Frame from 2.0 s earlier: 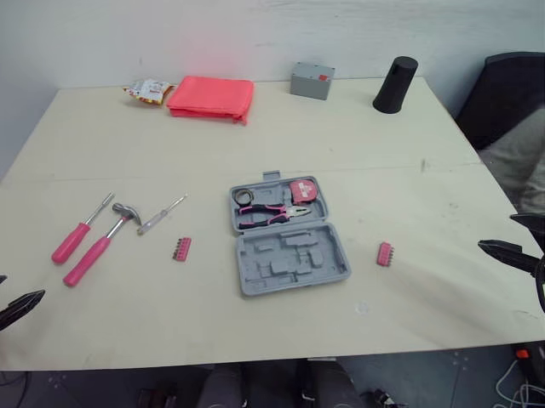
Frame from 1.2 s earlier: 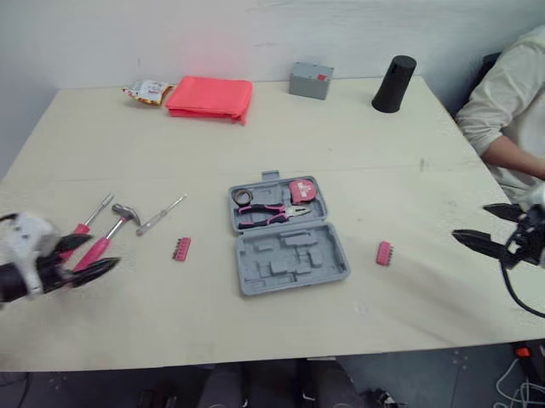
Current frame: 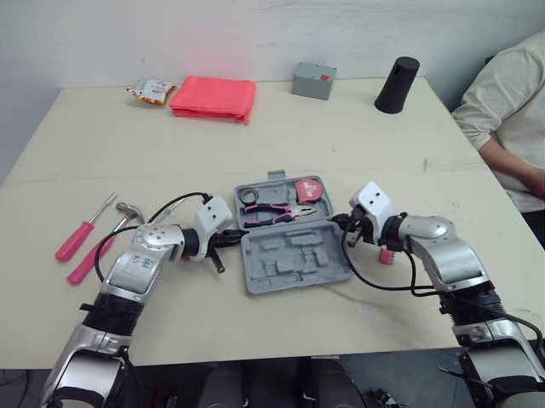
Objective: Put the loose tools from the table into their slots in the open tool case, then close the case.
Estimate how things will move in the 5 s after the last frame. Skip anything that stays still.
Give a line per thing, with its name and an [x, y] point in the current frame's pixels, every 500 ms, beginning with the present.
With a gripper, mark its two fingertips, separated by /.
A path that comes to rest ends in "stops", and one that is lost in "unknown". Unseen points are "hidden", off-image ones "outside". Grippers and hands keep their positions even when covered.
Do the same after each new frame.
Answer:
grey plastic tool case: [290, 235] [286, 251] [286, 257] [286, 264] [285, 270] stops
clear tester screwdriver: [162, 215] [162, 215] [162, 215] [162, 215] [162, 215] [162, 215] [162, 215] [163, 215] [163, 215] [167, 206] [239, 241]
left gripper: [248, 231]/[249, 234] [243, 242]/[243, 245] [162, 254]/[172, 260] [81, 265]/[101, 276] [0, 277]/[31, 292] [123, 237]/[146, 263] [152, 225]/[168, 247] [157, 220]/[168, 236] [162, 216]/[167, 224] [166, 205]/[169, 210] [234, 234]/[233, 242]
right gripper: [333, 218]/[332, 220] [330, 242]/[330, 245] [394, 250]/[384, 258] [458, 258]/[439, 271] [522, 265]/[493, 285] [404, 205]/[387, 244] [373, 194]/[359, 238] [364, 196]/[350, 240] [355, 198]/[341, 242] [355, 204]/[344, 251] [361, 230]/[350, 274]

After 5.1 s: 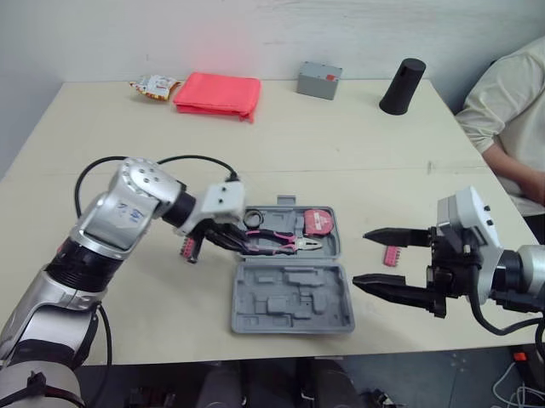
grey plastic tool case: [285, 270] [285, 270] [287, 270] [292, 268] stops
clear tester screwdriver: [257, 251] [284, 269] stops
left gripper: [250, 241]/[250, 251] [279, 263]/[278, 271] [279, 260]/[278, 268] [277, 266]/[277, 274] [281, 265]/[280, 272] [285, 264]/[284, 269] [288, 263]/[288, 267] [287, 265]/[286, 269] [286, 266]/[285, 270] [283, 253]/[281, 257] [253, 199]/[254, 202]
right gripper: [363, 235]/[352, 280] [359, 254]/[345, 296] [360, 253]/[344, 292] [362, 250]/[346, 288] [362, 249]/[345, 285] [361, 252]/[343, 288] [360, 255]/[342, 291] [361, 257]/[342, 292] [362, 259]/[343, 293] [369, 258]/[349, 292] [411, 253]/[385, 286]

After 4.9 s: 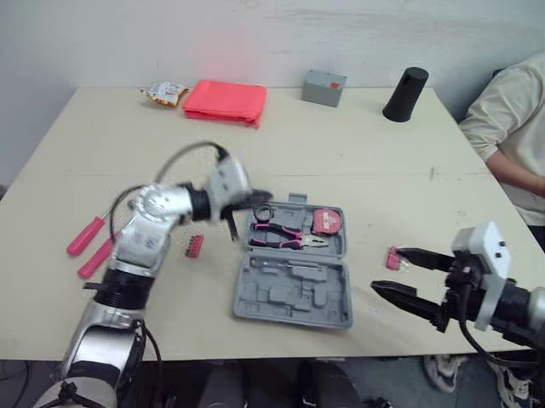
pink-handled hammer: [101, 245] [101, 245] [101, 245] [101, 245] [101, 245] [143, 243] [195, 241] [245, 259] [295, 282] [291, 278] [291, 279]
left gripper: [272, 195]/[272, 198] [162, 223]/[172, 228] [27, 261]/[60, 273] [61, 244]/[95, 262] [88, 246]/[119, 261] [133, 244]/[153, 258] [186, 239]/[193, 253] [235, 254]/[237, 269] [282, 275]/[281, 289] [284, 268]/[284, 290] [296, 275]/[296, 285]
right gripper: [395, 251]/[370, 284] [465, 260]/[437, 288] [523, 264]/[492, 286] [422, 207]/[398, 243] [342, 198]/[328, 249] [331, 210]/[323, 263] [335, 224]/[331, 276] [350, 245]/[343, 292] [369, 267]/[356, 309] [364, 265]/[351, 307] [365, 265]/[350, 306]

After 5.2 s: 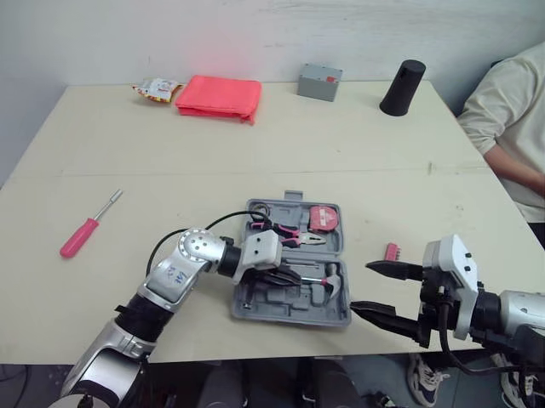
pink bit holder: hidden hidden hidden hidden hidden [182, 249] [182, 249] [183, 249] [188, 249] [200, 255] [238, 285]
left gripper: [301, 278]/[301, 283] [301, 275]/[301, 280] [299, 273]/[299, 277] [276, 274]/[279, 278] [161, 265]/[180, 271] [46, 257]/[81, 265] [60, 256]/[99, 267] [145, 259]/[177, 271] [168, 253]/[189, 260] [195, 253]/[206, 258] [234, 277]/[234, 293]
right gripper: [365, 265]/[349, 305] [365, 267]/[349, 307] [365, 266]/[348, 306] [376, 267]/[360, 306] [446, 274]/[430, 304] [517, 280]/[501, 302] [480, 257]/[461, 285] [389, 225]/[368, 263] [368, 231]/[351, 272] [346, 240]/[335, 286] [324, 262]/[321, 320]

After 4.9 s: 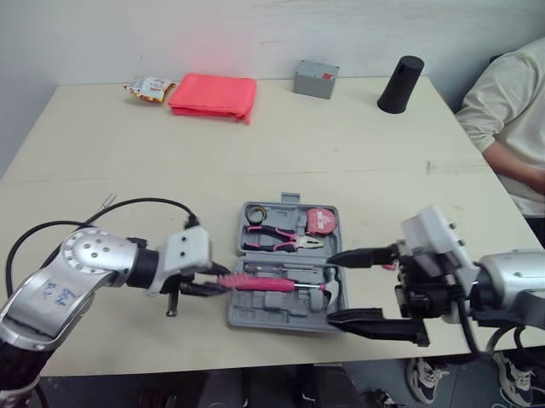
pink bit holder: [233, 280] [252, 297] [254, 296] [255, 296] [258, 294] [259, 294] [250, 295] stops
left gripper: [231, 272]/[231, 289] [246, 292]/[245, 305] [252, 288]/[250, 308] [260, 276]/[254, 315] [263, 286]/[260, 305] [248, 284]/[252, 290] [186, 242]/[208, 257] [210, 215]/[233, 243] [294, 223]/[294, 272] [320, 230]/[313, 284] [314, 224]/[307, 276]
right gripper: [326, 259]/[325, 319] [317, 271]/[310, 324] [319, 271]/[309, 320] [319, 269]/[309, 318] [327, 268]/[315, 314] [356, 272]/[339, 311] [450, 291]/[412, 305] [453, 274]/[408, 277] [409, 257]/[377, 259] [392, 252]/[363, 250] [394, 254]/[381, 255]

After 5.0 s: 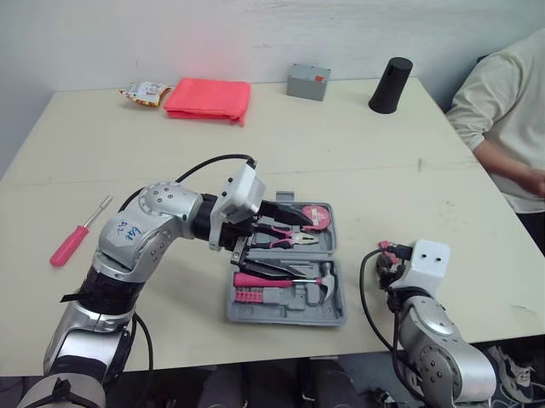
pink bit holder: [388, 252] [385, 251] [382, 246] [355, 245] [296, 289] [299, 293] [293, 294] [289, 296] stops
left gripper: [314, 224]/[307, 276] [320, 219]/[313, 273] [312, 221]/[306, 274] [287, 231]/[284, 281] [247, 264]/[243, 312] [256, 262]/[250, 311] [258, 264]/[252, 313] [260, 264]/[254, 313] [262, 262]/[256, 310] [268, 258]/[262, 307] [270, 252]/[265, 299]
right gripper: [394, 254]/[381, 255] [392, 252]/[379, 257] [388, 246]/[376, 251] [362, 242]/[352, 252] [301, 281]/[298, 295] [304, 287]/[301, 300] [297, 288]/[295, 302] [291, 285]/[287, 307] [285, 276]/[276, 317] [291, 286]/[290, 298] [290, 292]/[290, 298]

